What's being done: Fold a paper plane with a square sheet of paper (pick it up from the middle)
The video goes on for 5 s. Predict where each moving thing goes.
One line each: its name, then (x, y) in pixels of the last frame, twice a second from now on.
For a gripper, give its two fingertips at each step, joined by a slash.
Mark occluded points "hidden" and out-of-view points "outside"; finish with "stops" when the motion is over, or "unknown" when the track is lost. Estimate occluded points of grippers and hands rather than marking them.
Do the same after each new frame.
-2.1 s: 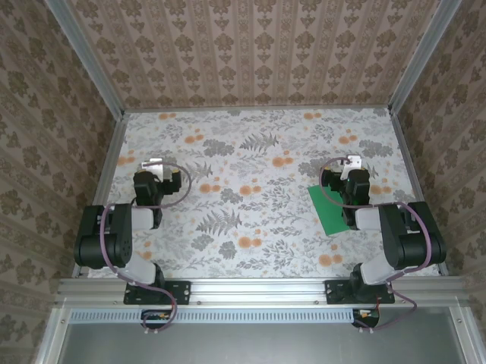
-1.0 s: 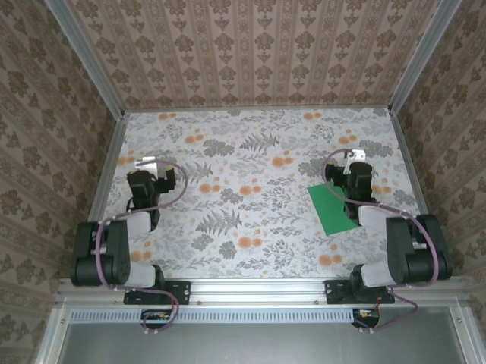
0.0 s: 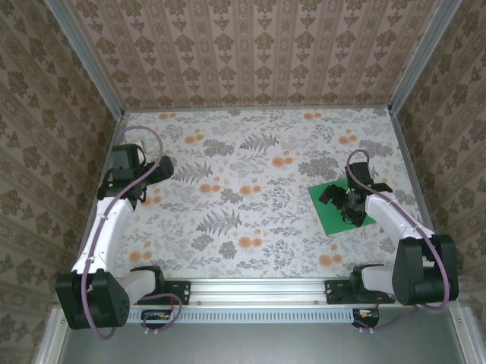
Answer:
green paper sheet: (342, 205) (321, 204) (300, 203) (292, 203) (292, 203) (292, 203) (289, 203) (274, 207) (254, 206) (260, 207) (265, 209)
robot's left gripper: (138, 172)/(165, 164) (141, 174)/(167, 165) (145, 175)/(171, 167) (147, 175)/(174, 168) (149, 176)/(175, 169) (150, 176)/(176, 169) (151, 176)/(177, 169) (171, 185)/(194, 179) (205, 192)/(226, 187) (216, 194)/(235, 188) (232, 198)/(243, 194)
robot's right gripper: (324, 201)/(346, 217) (311, 205)/(333, 219) (270, 212)/(294, 221) (275, 208)/(300, 200) (279, 212)/(302, 202) (279, 212)/(301, 204) (281, 211)/(299, 204) (262, 210)/(271, 212) (253, 206)/(262, 209) (262, 209)/(278, 213) (264, 210)/(280, 213)

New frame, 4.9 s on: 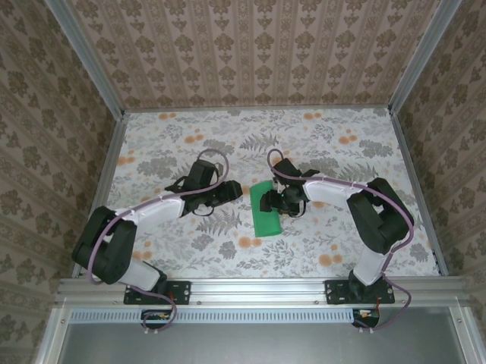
robot's left gripper: (228, 196)/(240, 191) (246, 198)/(250, 196) (256, 196)/(256, 196) (254, 200)/(254, 200) (253, 201)/(253, 201) (251, 196)/(255, 195) (244, 196)/(247, 195) (242, 196)/(245, 195) (239, 197)/(242, 196) (243, 198)/(246, 197) (247, 199)/(250, 197)

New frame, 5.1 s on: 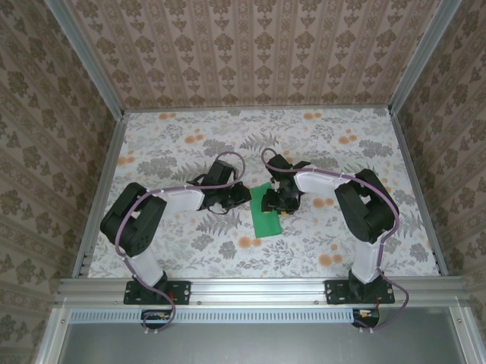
robot's left gripper: (247, 199)/(250, 197) (249, 201)/(251, 200) (252, 201)/(254, 200) (255, 203)/(256, 203) (254, 206)/(255, 205) stops
robot's right gripper: (266, 214)/(279, 216) (267, 215)/(279, 216) (267, 215)/(280, 216) (267, 215)/(280, 216) (265, 212)/(278, 214) (269, 201)/(274, 202) (265, 210)/(265, 210) (269, 210)/(270, 210) (280, 204)/(281, 204) (265, 205)/(266, 205) (277, 203)/(277, 203)

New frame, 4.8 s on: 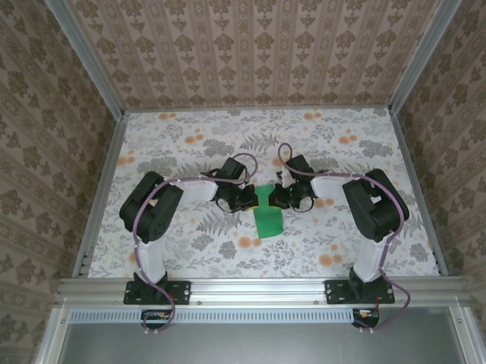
robot's right gripper: (270, 205)/(270, 205) (270, 195)/(270, 195) (270, 197)/(270, 197) (275, 188)/(275, 188) (268, 191)/(268, 191) (273, 186)/(273, 186) (272, 196)/(272, 196) (277, 220)/(277, 220) (279, 224)/(280, 224) (282, 231)/(282, 231) (285, 235)/(285, 235)

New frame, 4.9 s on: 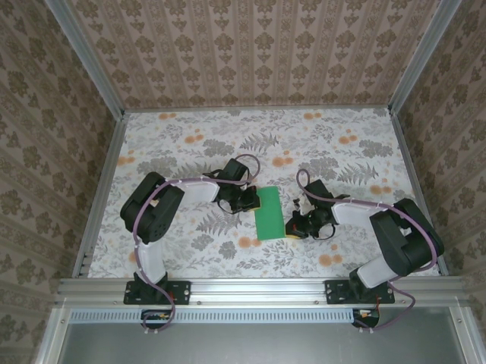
green paper sheet: (268, 212) (260, 212) (253, 200) (253, 202) (253, 202) (260, 207) (266, 206) stops
robot's left gripper: (257, 209)/(257, 209) (247, 203)/(252, 202) (222, 206)/(229, 204) (217, 209)/(221, 207) (238, 213)/(240, 213) (252, 216)/(253, 216) (259, 223)/(259, 223) (262, 221)/(262, 220) stops
robot's right gripper: (285, 235)/(285, 235) (274, 237)/(275, 237) (254, 227)/(255, 227) (250, 209)/(251, 209) (253, 200)/(254, 200) (266, 204)/(267, 205) (273, 208)/(273, 208) (269, 211)/(269, 211) (271, 214)/(271, 214) (270, 214)/(270, 214) (275, 211)/(275, 211)

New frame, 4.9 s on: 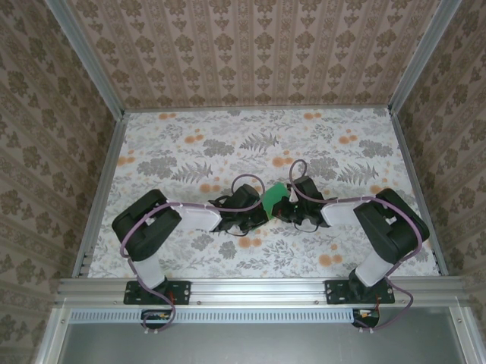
robot's left gripper: (265, 220)/(265, 219) (264, 220)/(265, 219) (264, 220)/(264, 219) (256, 218)/(256, 218) (255, 217)/(255, 217) (266, 214)/(266, 214) (264, 212)/(265, 212) (257, 214)/(257, 213) (233, 212)/(234, 212) (214, 201)/(220, 198) (177, 201)/(201, 190)
robot's right gripper: (272, 213)/(272, 213) (287, 202)/(287, 202) (296, 193)/(296, 193) (282, 207)/(282, 207) (275, 210)/(275, 210) (277, 212)/(277, 212) (277, 212)/(277, 212) (278, 213)/(278, 213) (278, 213)/(278, 213) (280, 206)/(285, 208) (250, 204)/(260, 205)

